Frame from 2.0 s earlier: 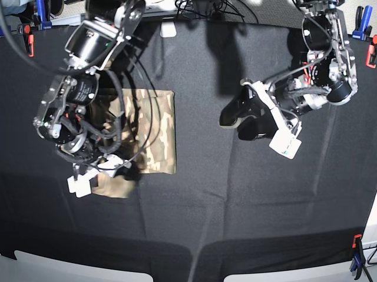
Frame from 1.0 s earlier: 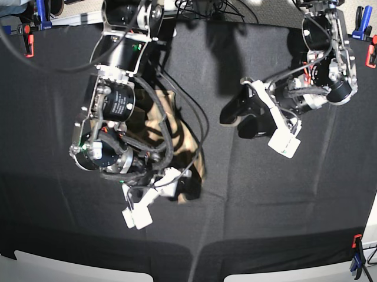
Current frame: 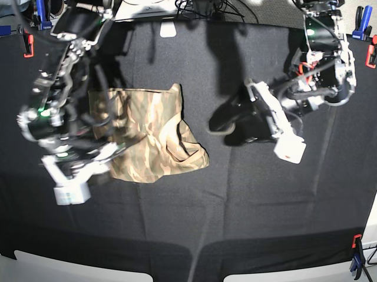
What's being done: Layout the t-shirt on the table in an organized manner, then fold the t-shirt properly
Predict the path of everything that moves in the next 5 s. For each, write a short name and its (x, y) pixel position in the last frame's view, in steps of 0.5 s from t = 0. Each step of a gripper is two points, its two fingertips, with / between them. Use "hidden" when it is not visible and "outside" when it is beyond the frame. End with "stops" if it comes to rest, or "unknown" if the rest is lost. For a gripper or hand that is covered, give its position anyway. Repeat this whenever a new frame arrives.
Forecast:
camouflage t-shirt: (144, 135) (145, 136) (146, 136) (147, 137) (164, 130) (182, 122) (196, 116) (196, 116) (196, 116) (196, 116) (198, 121)
robot's left gripper: (220, 136)/(207, 122) (140, 95)/(128, 74) (150, 92)/(138, 78) (174, 118)/(160, 107) (207, 142)/(194, 130) (247, 164)/(233, 153) (253, 160)/(239, 149) (276, 188)/(260, 180) (266, 153)/(249, 140) (229, 93)/(212, 81) (248, 109)/(232, 98)
robot's right gripper: (107, 179)/(92, 182) (100, 200)/(88, 198) (121, 179)/(110, 178) (116, 163)/(105, 163) (124, 150)/(114, 149) (152, 138)/(143, 137) (165, 134)/(154, 136) (130, 193)/(118, 194) (142, 187)/(142, 188) (146, 160)/(146, 160) (152, 130)/(152, 130)

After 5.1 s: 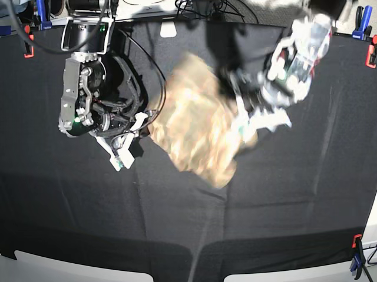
camouflage t-shirt: (199, 122) (211, 128) (219, 126) (219, 126) (217, 127) (214, 128) stops
robot's left gripper: (253, 119)/(237, 107) (287, 165)/(270, 154) (279, 180)/(261, 170) (218, 169)/(199, 156) (202, 147)/(185, 140) (181, 158)/(165, 148) (233, 180)/(215, 169) (309, 123)/(291, 113) (313, 33)/(297, 22) outside outside
robot's right gripper: (153, 129)/(153, 129) (167, 124)/(166, 124) (180, 119)/(180, 119) (123, 143)/(114, 145) (89, 148)/(81, 147) (90, 148)/(81, 148) (83, 130)/(73, 131) (85, 73)/(74, 76) (95, 0)/(84, 5) outside outside

